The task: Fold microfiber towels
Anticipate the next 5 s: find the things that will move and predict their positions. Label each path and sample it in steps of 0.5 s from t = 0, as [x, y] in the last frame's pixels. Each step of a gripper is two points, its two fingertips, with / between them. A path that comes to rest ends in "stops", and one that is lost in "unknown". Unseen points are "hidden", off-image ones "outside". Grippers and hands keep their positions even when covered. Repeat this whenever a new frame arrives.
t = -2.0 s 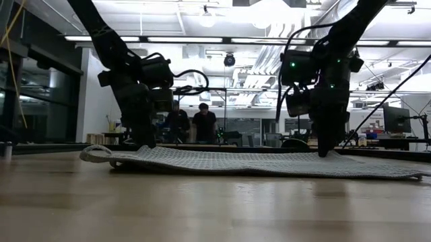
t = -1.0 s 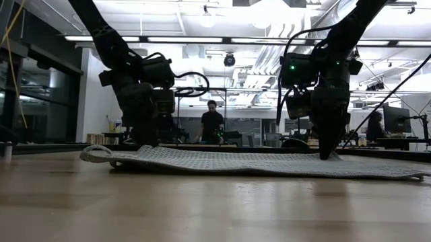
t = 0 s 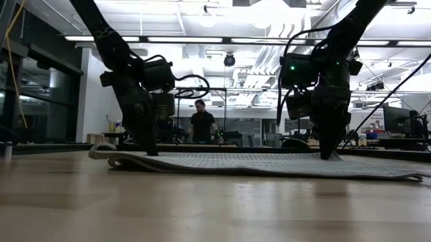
robot's left gripper: [150, 154]/[150, 153] [147, 154]/[147, 152] [149, 156]/[145, 149] [148, 157]/[144, 152] [146, 158]/[142, 153] [143, 157]/[142, 157] [143, 157]/[142, 157] [143, 156]/[143, 156] [137, 147]/[137, 147] [139, 135]/[139, 135] [138, 117]/[138, 117]
robot's right gripper: [325, 158]/[325, 161] [325, 158]/[325, 161] [325, 157]/[326, 160] [327, 157]/[327, 161] [322, 156]/[322, 160] [322, 156]/[322, 160] [322, 158]/[322, 158] [322, 160]/[322, 160] [318, 154]/[318, 154] [323, 150]/[323, 150] [329, 151]/[329, 151]

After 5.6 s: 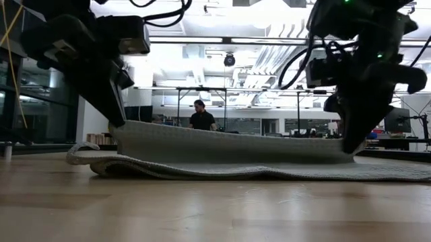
gray waffle-weave towel: [241, 155] [241, 154] [241, 153] [242, 152] [245, 151] [246, 156] [246, 160] [245, 163] stops
robot's left gripper: [123, 111]/[123, 111] [122, 103]/[122, 103] [108, 100]/[108, 100] [99, 107]/[99, 107] [97, 107]/[97, 107] [94, 116]/[94, 116] [86, 137]/[86, 137] [87, 138]/[84, 137] [90, 137]/[81, 134] [103, 116]/[85, 107] [112, 117]/[96, 116]
robot's right gripper: [348, 151]/[348, 151] [365, 144]/[365, 144] [372, 141]/[372, 141] [393, 142]/[393, 142] [406, 143]/[405, 143] [406, 145]/[406, 145] [417, 156]/[417, 156] [421, 152]/[411, 154] outside/[417, 156] outside/[415, 155] [422, 140]/[400, 151]

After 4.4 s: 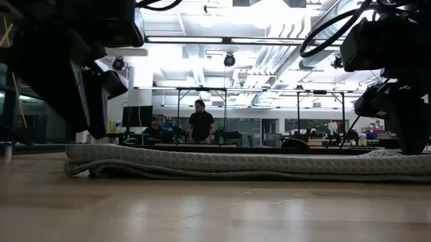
gray waffle-weave towel: [245, 165] [245, 165] [245, 165] [245, 165] [245, 165] [244, 163] [232, 160] [213, 160] [212, 162] stops
robot's left gripper: [102, 119]/[85, 110] [110, 117]/[94, 115] [128, 124]/[118, 123] [117, 129]/[117, 129] [118, 132]/[118, 132] [113, 161]/[113, 161] [118, 157]/[118, 157] [140, 156]/[140, 156] [187, 151]/[187, 151] [215, 131]/[215, 131] [206, 144]/[206, 144]
robot's right gripper: outside/[415, 155] outside/[409, 153] [382, 138]/[372, 145] [373, 143]/[373, 143] [381, 156]/[381, 156] [389, 185]/[389, 185] [343, 178]/[343, 178] [304, 168]/[304, 168] [282, 159]/[282, 159] [260, 145]/[260, 145] [272, 157]/[272, 157]

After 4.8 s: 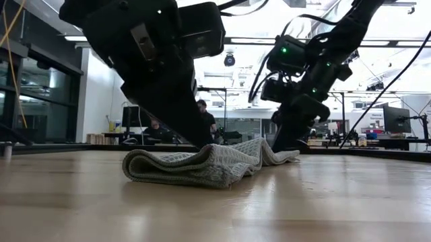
gray waffle-weave towel: [211, 163] [205, 165] [209, 167] [228, 171] [244, 171] [244, 171] [246, 171] [258, 171] [271, 172] stops
robot's left gripper: [214, 131]/[214, 131] [206, 163]/[206, 163] [214, 160]/[214, 160] [239, 151]/[239, 151] [270, 146]/[270, 146] [276, 141]/[276, 141] [268, 147]/[268, 147] [294, 155]/[294, 155] [311, 126]/[311, 126] [234, 135]/[234, 135] [220, 122]/[220, 122]
robot's right gripper: [272, 153]/[272, 153] [267, 162]/[267, 162] [261, 157]/[261, 157] [259, 155]/[259, 155] [258, 154]/[258, 154] [256, 152]/[256, 152] [254, 151]/[254, 151] [252, 149]/[252, 149] [248, 140]/[248, 140] [257, 120]/[257, 120] [267, 128]/[267, 128]

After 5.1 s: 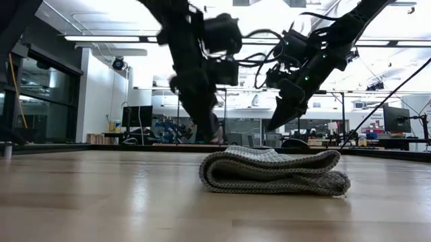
robot's left gripper: [211, 128]/[211, 128] [193, 139]/[193, 139] [195, 117]/[195, 117] [197, 127]/[197, 124] [189, 140]/[187, 135] [203, 130]/[202, 126] [204, 129]/[203, 124] [212, 124]/[211, 119] [217, 125]/[218, 120] [218, 137]/[224, 126] [214, 138]/[221, 126]
robot's right gripper: [269, 130]/[269, 130] [280, 135]/[280, 135] [282, 134]/[282, 134] [286, 137]/[287, 137] [277, 150]/[284, 156] [266, 144]/[275, 153] [256, 148]/[265, 160] [258, 150]/[267, 161] [257, 149]/[265, 160] [255, 147]/[262, 159] [255, 147]/[261, 159]

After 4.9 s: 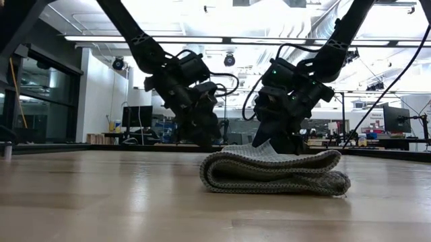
robot's left gripper: [212, 139]/[220, 128] [216, 137]/[223, 125] [215, 137]/[223, 125] [215, 137]/[222, 125] [215, 137]/[222, 125] [215, 137]/[222, 125] [215, 137]/[222, 125] [217, 136]/[224, 123] [216, 137]/[223, 124] [222, 149]/[230, 137] [225, 150]/[233, 139]
robot's right gripper: [255, 148]/[261, 159] [253, 148]/[260, 158] [253, 148]/[260, 158] [257, 151]/[265, 161] [264, 146]/[272, 154] [265, 147]/[272, 155] [264, 147]/[271, 155] [258, 149]/[264, 158] [262, 154]/[263, 156] stops

